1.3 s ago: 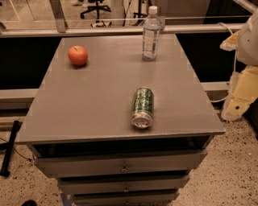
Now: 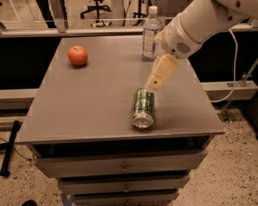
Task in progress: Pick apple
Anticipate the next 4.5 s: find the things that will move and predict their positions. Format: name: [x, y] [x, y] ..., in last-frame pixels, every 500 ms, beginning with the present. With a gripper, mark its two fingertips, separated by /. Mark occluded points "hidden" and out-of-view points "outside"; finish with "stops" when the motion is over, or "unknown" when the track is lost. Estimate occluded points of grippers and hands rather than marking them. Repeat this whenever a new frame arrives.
red apple: [78, 56] [78, 56] [78, 56] [78, 56] [78, 56] [78, 55] [77, 55] [77, 56] [81, 56] [86, 56]
robot gripper with yellow fingers: [148, 89]/[155, 39] [143, 88]/[152, 40] [127, 81]/[140, 38] [107, 70]/[125, 36] [89, 66]/[108, 39] [78, 65]/[98, 42] [70, 63]/[87, 45] [66, 60]/[78, 48] [71, 60]/[81, 47] [77, 59]/[85, 46]

